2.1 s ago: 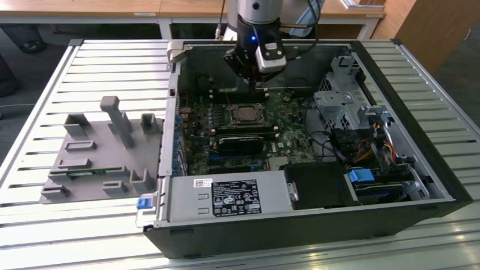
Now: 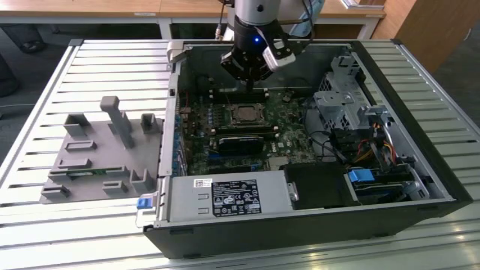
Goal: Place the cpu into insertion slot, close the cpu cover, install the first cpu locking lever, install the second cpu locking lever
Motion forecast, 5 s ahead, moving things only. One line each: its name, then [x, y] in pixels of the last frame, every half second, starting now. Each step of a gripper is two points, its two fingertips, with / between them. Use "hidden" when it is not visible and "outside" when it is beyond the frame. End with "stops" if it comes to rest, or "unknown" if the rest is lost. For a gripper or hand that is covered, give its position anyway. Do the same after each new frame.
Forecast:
gripper: [251, 103]/[250, 103] [245, 104]/[245, 104] [241, 105]/[241, 105] [235, 105]/[235, 105] [229, 106]/[229, 106] [226, 106]/[226, 106] [225, 106]/[224, 106] [222, 106]/[222, 106] [221, 105]/[220, 105] stops

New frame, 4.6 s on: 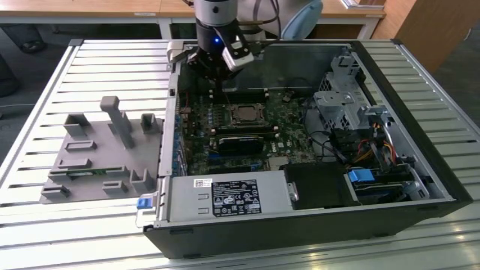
metal cpu locking lever: [227, 98] [227, 98] [227, 98] [228, 97] [231, 97] [235, 96] [238, 97] [241, 98] stops
gripper: [220, 103]/[219, 103] [219, 102]/[219, 102] [220, 102]/[220, 102] [223, 102]/[223, 102] [229, 101]/[229, 101] [236, 101]/[236, 101] [242, 101]/[242, 101] [242, 100]/[241, 100] [242, 100]/[241, 100] [243, 102]/[243, 102] [245, 103]/[245, 103]

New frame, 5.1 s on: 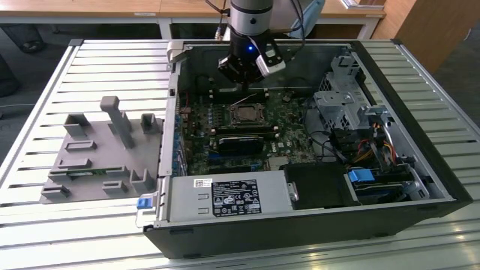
gripper: [246, 103]/[246, 103] [247, 104]/[247, 104] [248, 105]/[247, 105] [249, 105]/[248, 105] [250, 105]/[249, 105] [251, 106]/[251, 106] [252, 107]/[252, 107] [253, 108]/[253, 108] stops

